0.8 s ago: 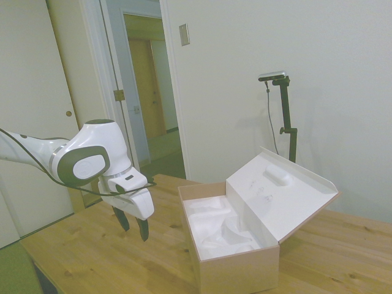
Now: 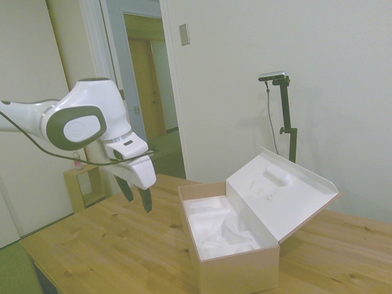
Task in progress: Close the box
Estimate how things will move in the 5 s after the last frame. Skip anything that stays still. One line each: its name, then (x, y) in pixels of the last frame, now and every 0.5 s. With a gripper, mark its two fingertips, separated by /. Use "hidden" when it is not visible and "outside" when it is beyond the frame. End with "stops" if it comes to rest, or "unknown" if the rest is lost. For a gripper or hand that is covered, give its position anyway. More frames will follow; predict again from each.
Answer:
cardboard box with hinged lid: (252, 224) (252, 224) (252, 224) (252, 224) (252, 224) (252, 224) (252, 224) (252, 224) (252, 224) (247, 223) (240, 221)
gripper: (146, 210)/(130, 200) (178, 183)/(161, 172) (220, 165)/(201, 154) (264, 153)/(242, 141) (311, 144)/(284, 134) (337, 143)/(308, 133) (363, 154)/(330, 142) (337, 151)/(310, 140) (337, 178)/(311, 164) (348, 204)/(322, 186) (284, 163)/(262, 147)

